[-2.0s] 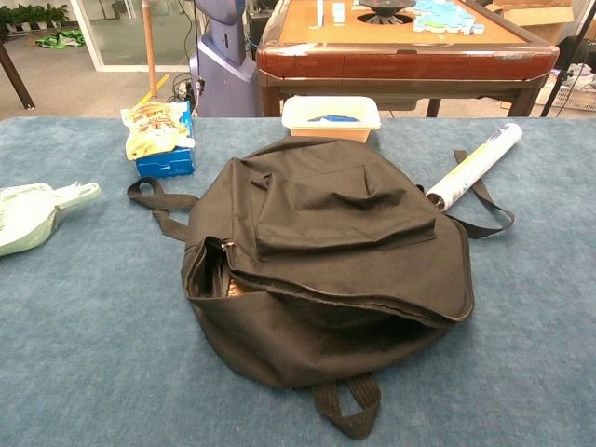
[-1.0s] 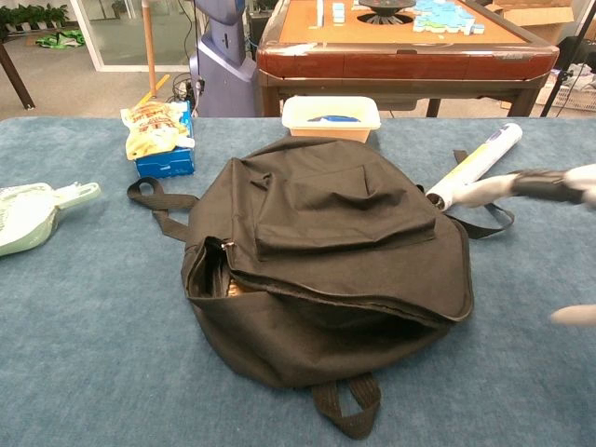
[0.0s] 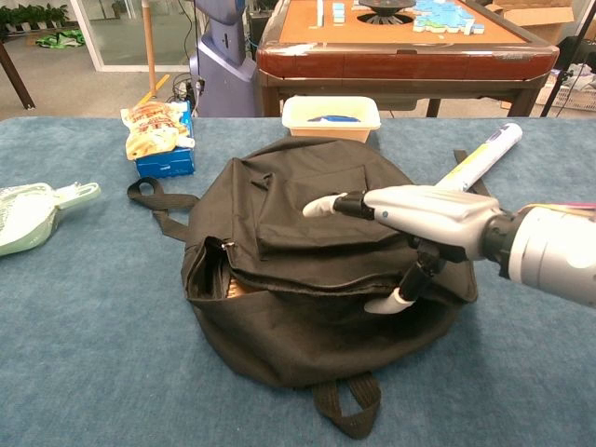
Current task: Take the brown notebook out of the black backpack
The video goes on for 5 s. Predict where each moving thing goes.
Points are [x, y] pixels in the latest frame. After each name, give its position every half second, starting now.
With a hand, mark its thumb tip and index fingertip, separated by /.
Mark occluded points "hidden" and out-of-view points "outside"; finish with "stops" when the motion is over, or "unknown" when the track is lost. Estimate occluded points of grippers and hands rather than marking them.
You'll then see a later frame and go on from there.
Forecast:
black backpack: [326, 263] [324, 262] [324, 261] [325, 256] [329, 243] [330, 240] [330, 240] [328, 240] [326, 239] [321, 235] [322, 235]
brown spiral notebook: [293, 256] [293, 256] [293, 256] [293, 256] [293, 256] [293, 256] [293, 256] [293, 252] [292, 248] [288, 239] [296, 239]
left robot hand: outside outside outside outside [192, 191]/[219, 184] [253, 246]/[280, 229] [252, 271]/[288, 251] [228, 287]/[295, 247] [228, 281]/[296, 237] [222, 258]/[284, 233] [235, 261]/[301, 230]
right robot hand: [367, 307]/[305, 211] [386, 276]/[329, 199] [385, 234]/[354, 217] [380, 161]/[377, 146] [392, 118]/[389, 105] [384, 107]/[382, 94] [383, 107]/[382, 94] [388, 115]/[386, 102] [392, 124]/[391, 110] [392, 132]/[391, 118] [397, 133]/[395, 118]

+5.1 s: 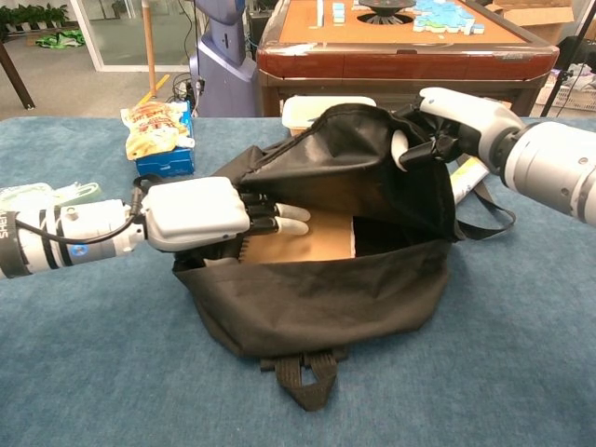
black backpack: [322, 235] [322, 235] [322, 235] [332, 237] [343, 239] [353, 239] [354, 240] [350, 246] [347, 255] stops
brown spiral notebook: [298, 239] [305, 238] [305, 238] [315, 241] [327, 244] [342, 244] [337, 238] [328, 207] [276, 137] [209, 97] [213, 120]
left robot hand: [238, 264]/[306, 229] [248, 258]/[322, 212] [237, 267]/[319, 224] [262, 277]/[346, 222] [282, 281]/[338, 229] [301, 273]/[328, 257] [317, 260]/[327, 245] [295, 193]/[305, 171] [218, 70]/[232, 54] [164, 4]/[184, 1] [205, 38]/[220, 32]
right robot hand: [399, 132]/[397, 118] [407, 135]/[406, 121] [407, 138]/[406, 123] [413, 133]/[413, 118] [416, 132]/[416, 117] [422, 127]/[423, 112] [431, 127]/[432, 112] [437, 137]/[440, 121] [437, 195]/[416, 146] [487, 236]/[432, 137] outside

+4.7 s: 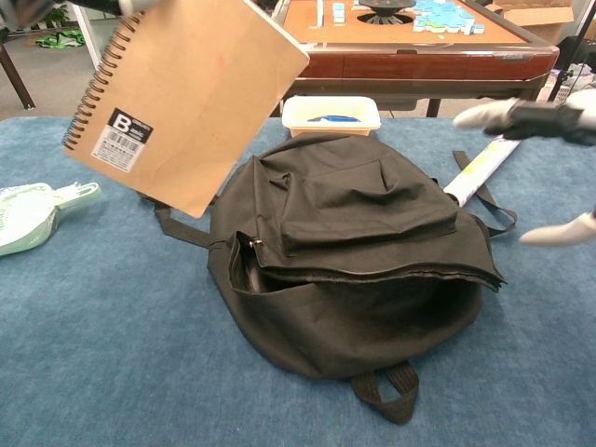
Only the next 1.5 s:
brown spiral notebook: [184, 95] [233, 137] [277, 185] [300, 239]
left robot hand: [154, 0]/[177, 0] [239, 64]/[249, 54] [304, 119]/[309, 88] [290, 131]/[318, 51]

